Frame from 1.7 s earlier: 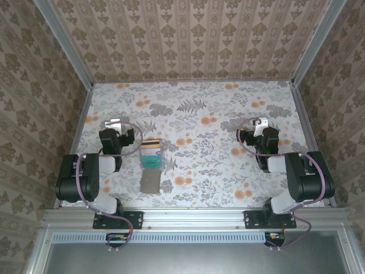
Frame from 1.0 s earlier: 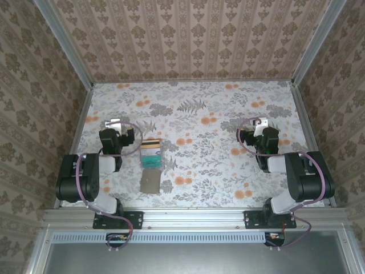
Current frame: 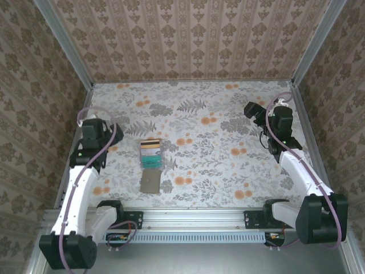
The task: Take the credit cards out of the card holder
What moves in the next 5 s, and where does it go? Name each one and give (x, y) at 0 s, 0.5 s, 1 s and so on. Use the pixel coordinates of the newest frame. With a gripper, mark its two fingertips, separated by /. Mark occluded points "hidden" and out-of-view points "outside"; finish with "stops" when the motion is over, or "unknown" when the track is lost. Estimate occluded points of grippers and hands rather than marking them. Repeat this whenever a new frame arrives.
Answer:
taupe card holder wallet: (151, 181) (151, 181) (151, 181) (151, 181) (149, 182) (148, 182) (147, 182) (154, 183) (173, 180) (185, 173) (185, 171)
robot's left gripper: (95, 139)/(115, 129) (129, 173)/(144, 168) (138, 180)/(149, 180) (142, 179)/(151, 180) (141, 180)/(148, 180) (137, 180)/(146, 180) (139, 181)/(147, 181) (143, 181)/(143, 181) (174, 169)/(174, 169) (183, 161)/(183, 161) (172, 164)/(172, 164)
robot's right gripper: (249, 105)/(265, 114) (220, 117)/(238, 122) (209, 129)/(228, 129) (210, 131)/(230, 131) (209, 132)/(229, 132) (208, 133)/(228, 133) (208, 134)/(228, 133) (208, 134)/(227, 134) (213, 140)/(233, 140) (209, 153)/(227, 154) (199, 162)/(210, 165)

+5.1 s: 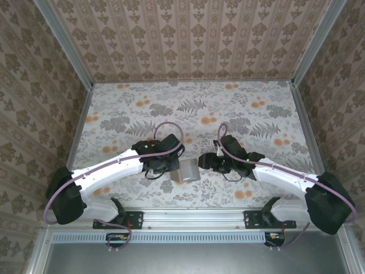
taupe card holder wallet: (185, 171) (185, 171) (188, 169) (192, 168) (194, 169) (196, 171) stops
robot's left gripper: (171, 165)/(171, 165) (167, 168)/(167, 168) (167, 168)/(167, 168) (173, 170)/(173, 170) (176, 172)/(176, 172) (166, 169)/(176, 169) (184, 168)/(190, 168) (181, 176)/(188, 175) (184, 175)/(191, 174) (188, 172)/(197, 171) (193, 169)/(202, 168)
robot's right gripper: (199, 163)/(209, 166) (198, 172)/(204, 173) (196, 171)/(196, 171) (203, 160)/(203, 160) (206, 164)/(207, 164) (212, 171)/(213, 171) stops

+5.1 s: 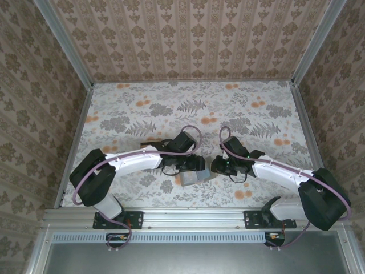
robot's left gripper: (193, 168)/(203, 168) (190, 167)/(197, 166) (179, 175)/(183, 175) stops
robot's right gripper: (212, 168)/(215, 169) (213, 165)/(219, 167) (207, 166)/(212, 167) (196, 168)/(200, 169) (196, 172)/(199, 172) (194, 172)/(196, 172) (196, 171)/(196, 171) (199, 172)/(200, 172) stops

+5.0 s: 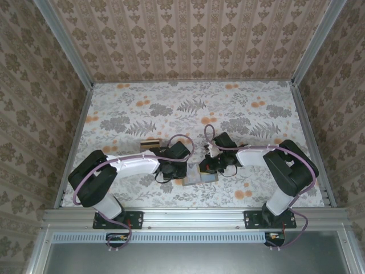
white patterned credit card: (193, 173) (195, 173) (195, 172) (196, 172) (198, 172) (203, 170) (207, 161) (198, 147) (174, 144) (162, 147) (154, 150)
robot's left gripper: (181, 176)/(181, 176) (181, 176)/(181, 176) (181, 176)/(181, 176) (181, 176)/(181, 176) (181, 176)/(181, 176) (181, 176)/(181, 176) (179, 173)/(181, 173) (146, 153)/(165, 145) (111, 163)/(130, 151) (96, 172)/(116, 159) (93, 177)/(114, 163)
robot's right gripper: (199, 171)/(199, 171) (202, 169)/(205, 170) (198, 169)/(201, 170) (199, 171)/(199, 171) (204, 170)/(204, 170) (209, 168)/(210, 168) (213, 162)/(213, 162) (203, 145)/(203, 145) (176, 143)/(176, 142) (160, 148)/(160, 147) (155, 147)/(155, 147)

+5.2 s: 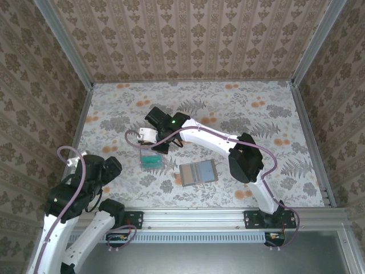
robot's left gripper: (93, 177)/(113, 163) (93, 177)/(113, 163) (93, 178)/(113, 163) (98, 176)/(118, 163) (111, 171)/(131, 159) (134, 163)/(154, 154) (162, 164)/(176, 160) (177, 172)/(186, 171) (180, 174)/(187, 173) (182, 175)/(189, 174) (188, 171)/(197, 171)
robot's right gripper: (155, 148)/(155, 147) (153, 149)/(154, 148) (153, 151)/(154, 147) (154, 136)/(158, 130) (179, 113)/(187, 111) (199, 138)/(206, 137) (211, 170)/(218, 169) (211, 176)/(216, 176) stops

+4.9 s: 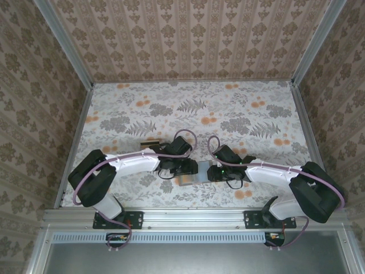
robot's left gripper: (187, 172)/(195, 172) (197, 167)/(205, 167) (188, 167)/(191, 167) (179, 173)/(179, 173) stops
robot's right gripper: (209, 176)/(215, 176) (213, 172)/(219, 172) (212, 169)/(216, 169) (196, 168)/(199, 168) (192, 172)/(195, 172) (193, 173)/(196, 174) stops

